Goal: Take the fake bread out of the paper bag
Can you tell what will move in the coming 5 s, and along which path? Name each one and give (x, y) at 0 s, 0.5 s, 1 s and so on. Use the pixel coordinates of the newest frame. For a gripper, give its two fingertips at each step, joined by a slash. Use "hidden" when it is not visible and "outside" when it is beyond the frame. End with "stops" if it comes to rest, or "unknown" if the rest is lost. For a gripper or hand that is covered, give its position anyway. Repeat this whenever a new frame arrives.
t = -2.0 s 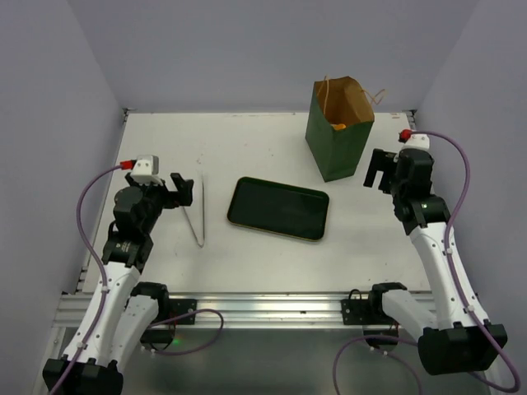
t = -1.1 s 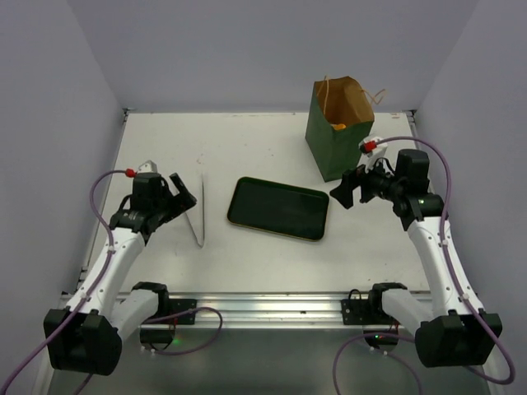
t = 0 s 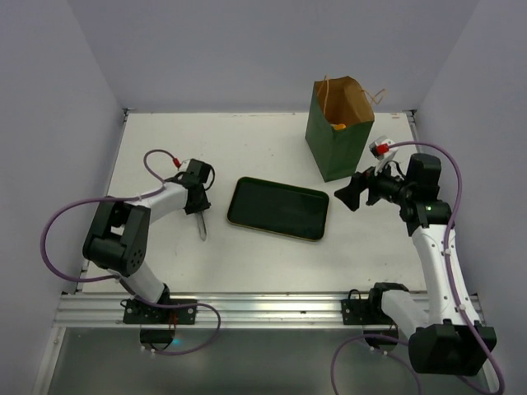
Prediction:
green paper bag: (339, 128) (339, 128) (339, 128) (339, 128) (339, 128) (337, 128) (353, 117) (344, 139) (345, 148) (350, 153) (351, 154)
metal tongs: (198, 204) (211, 190) (227, 180) (240, 176) (240, 174) (240, 174) (243, 176) (246, 175) (265, 180) (287, 185) (299, 182)
braided bread: (337, 136) (337, 136) (337, 136) (337, 136) (337, 136) (334, 136) (346, 123) (340, 144) (340, 154) (342, 161) (342, 162)
robot's left gripper: (196, 210)/(202, 208) (210, 201)/(210, 201) (228, 188)/(236, 187) (237, 182)/(244, 181) (237, 179)/(243, 179) (237, 180)/(244, 180) (240, 182)/(246, 183) (242, 182)/(247, 183) (266, 190)/(271, 190) (284, 193)/(290, 192) (294, 187)/(301, 186)
robot's right gripper: (336, 192)/(357, 177) (344, 188)/(367, 175) (355, 156)/(380, 143) (373, 105)/(400, 106) (363, 110)/(384, 114) (350, 109)/(360, 110) (367, 97)/(368, 97) (353, 126)/(354, 126) (348, 143)/(348, 142) (349, 152)/(350, 152) (349, 154)/(350, 153)

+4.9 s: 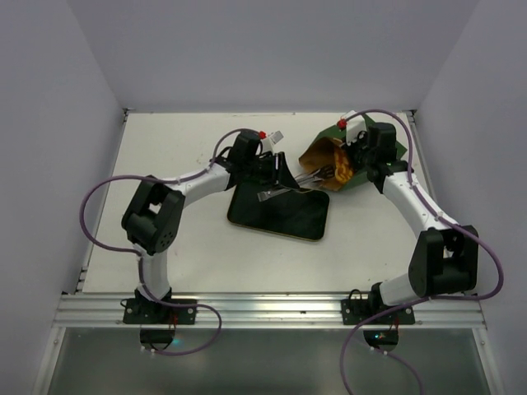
metal tongs: (296, 183) (305, 180) (306, 184) (299, 188) (283, 199) (266, 213) (247, 226) (245, 240) (253, 251) (259, 252) (263, 253)
braided bread: (342, 162) (343, 163) (342, 165) (337, 167) (328, 170) (307, 176) (276, 183) (272, 196) (288, 210) (294, 212) (299, 215)
robot's left gripper: (292, 189)/(299, 188) (301, 187)/(308, 185) (311, 190)/(311, 189) (298, 189)/(298, 189) (286, 203)/(286, 203) (257, 233)/(257, 233) (242, 242)/(242, 242) (249, 245)/(249, 245) (256, 256)/(257, 256) (263, 256)/(263, 256) (265, 258)/(265, 258)

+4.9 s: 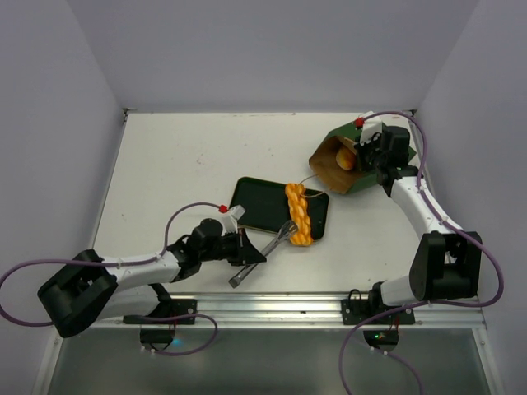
metal tongs: (263, 253) (263, 251) (263, 248) (261, 241) (275, 222) (302, 201) (317, 190) (319, 188) stops
robot's left gripper: (265, 258)/(265, 258) (263, 257)/(268, 258) (262, 255)/(269, 255) (256, 246)/(264, 246) (264, 222)/(270, 223) (302, 204)/(308, 203) (314, 199)/(321, 196) (314, 197)/(321, 194) (316, 195)/(324, 190) stops

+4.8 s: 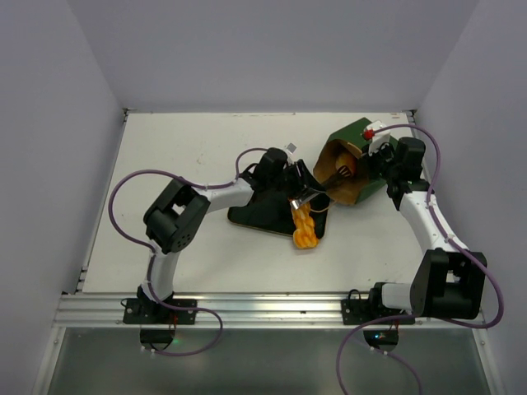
metal tongs: (321, 187) (322, 185) (323, 184) (324, 183) (318, 187) (304, 200) (286, 214) (259, 227) (249, 236) stops
oval bread roll: (347, 164) (347, 164) (347, 164) (347, 164) (344, 166) (338, 175) (329, 185) (297, 194) (282, 204) (281, 207) (282, 208)
robot's left gripper: (317, 196)/(325, 190) (321, 190)/(328, 185) (318, 193)/(326, 188) (321, 190)/(326, 186) (316, 194)/(321, 191) (308, 202)/(312, 199) (284, 221)/(288, 220) (251, 236)/(255, 235) (247, 239)/(252, 238) (247, 243)/(252, 241) (246, 244)/(253, 241)

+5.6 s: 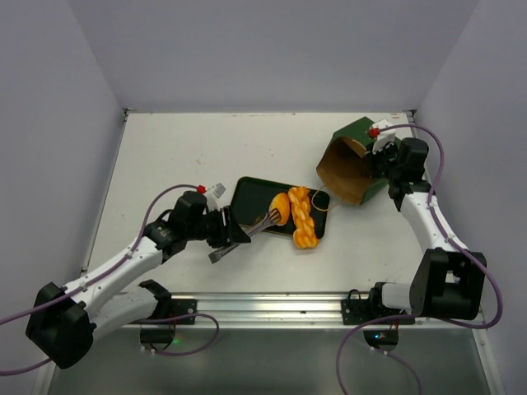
metal tongs: (245, 235) (246, 223) (260, 217) (286, 211) (313, 207) (329, 200) (335, 190) (338, 184) (339, 183) (339, 182) (335, 185)
robot's left gripper: (241, 241)/(249, 239) (239, 229)/(248, 228) (255, 223)/(262, 223) (284, 215)/(290, 216) (311, 218)/(318, 218) (329, 206)/(336, 201) (333, 193)/(340, 187) (336, 190)/(343, 183) (334, 192)/(343, 184) (336, 189)/(342, 183) (333, 192)/(339, 187)

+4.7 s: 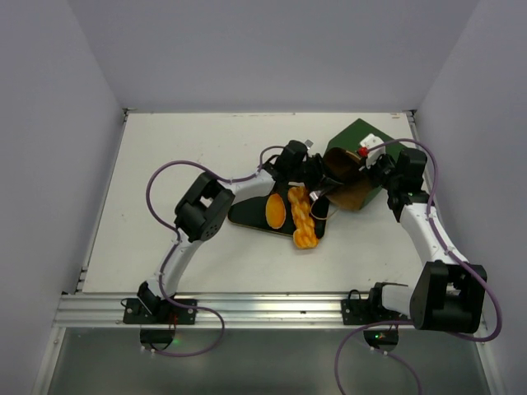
metal tongs: (339, 181) (332, 187) (322, 194) (312, 197) (278, 209) (234, 206) (226, 206) (226, 206) (228, 207) stops
brown croissant: hidden hidden (351, 179) (348, 181) (320, 191) (263, 181) (249, 185) (249, 185) (251, 186) stops
robot's left gripper: (336, 189)/(342, 183) (328, 195)/(335, 190) (320, 200)/(327, 196) (309, 205)/(316, 202) (272, 215)/(279, 215) (228, 208)/(237, 208) (221, 210)/(230, 209) (223, 210)/(232, 209) stops

